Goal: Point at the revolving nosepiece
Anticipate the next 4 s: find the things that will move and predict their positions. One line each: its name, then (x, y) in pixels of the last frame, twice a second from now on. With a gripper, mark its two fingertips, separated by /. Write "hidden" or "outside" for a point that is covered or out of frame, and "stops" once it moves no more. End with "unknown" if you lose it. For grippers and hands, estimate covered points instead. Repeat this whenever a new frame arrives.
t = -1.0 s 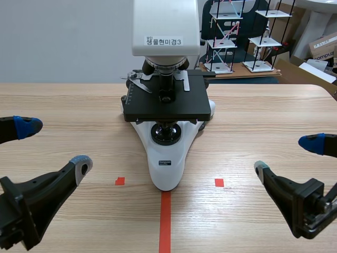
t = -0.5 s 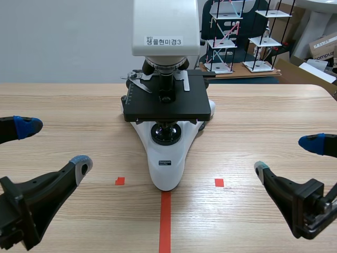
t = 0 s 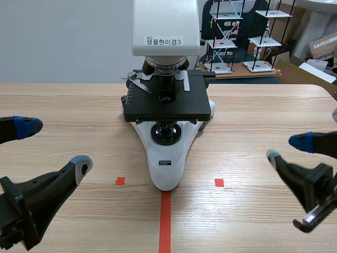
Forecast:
robot's right gripper: (279, 151)/(299, 137) (284, 81)/(284, 81) (253, 57)/(253, 56) (229, 41)/(229, 41) (218, 47)/(218, 47) stops

